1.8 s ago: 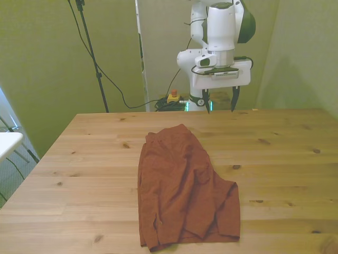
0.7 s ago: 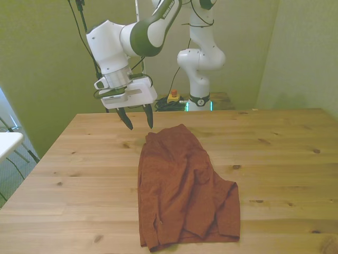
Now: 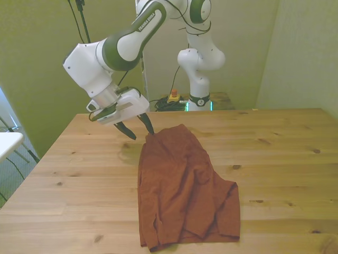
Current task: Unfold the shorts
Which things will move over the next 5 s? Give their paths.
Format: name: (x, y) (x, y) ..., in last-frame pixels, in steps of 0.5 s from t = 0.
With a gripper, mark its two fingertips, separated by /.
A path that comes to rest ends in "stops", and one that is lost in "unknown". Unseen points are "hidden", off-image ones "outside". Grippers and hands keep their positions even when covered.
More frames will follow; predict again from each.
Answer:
rust-brown shorts: (183, 190) (183, 190) (183, 190) (184, 190) (184, 190) (185, 189) (186, 189) (192, 186) (197, 185) stops
gripper: (136, 138)/(153, 134) (145, 140)/(161, 133) (146, 141)/(161, 133) (148, 142)/(161, 135) (151, 141)/(158, 137) (154, 138)/(154, 138) (183, 127)/(183, 127) (226, 123)/(226, 123) (240, 124)/(240, 124) (231, 129)/(240, 123) (192, 175)/(217, 172)

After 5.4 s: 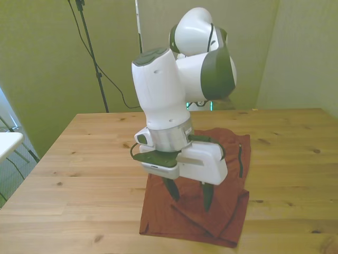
rust-brown shorts: (197, 187) (197, 187) (197, 187) (197, 187) (198, 187) (202, 187) (207, 186) (215, 186) (221, 187) (228, 189) (232, 191)
gripper: (178, 200)/(204, 211) (187, 199)/(212, 216) (187, 203)/(214, 218) (194, 209)/(212, 218) (203, 211)/(209, 214) (222, 205)/(222, 205) (257, 195)/(257, 195) (282, 197)/(282, 197) (303, 196)/(303, 196) (313, 199)/(313, 199) (313, 201)/(318, 201)

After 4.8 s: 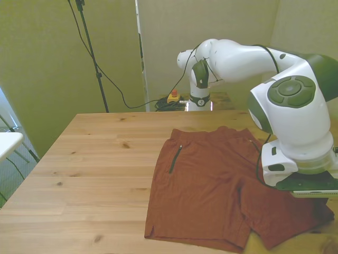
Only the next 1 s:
gripper: (319, 199)/(319, 199) (297, 203)/(314, 206) (245, 178)/(273, 184)

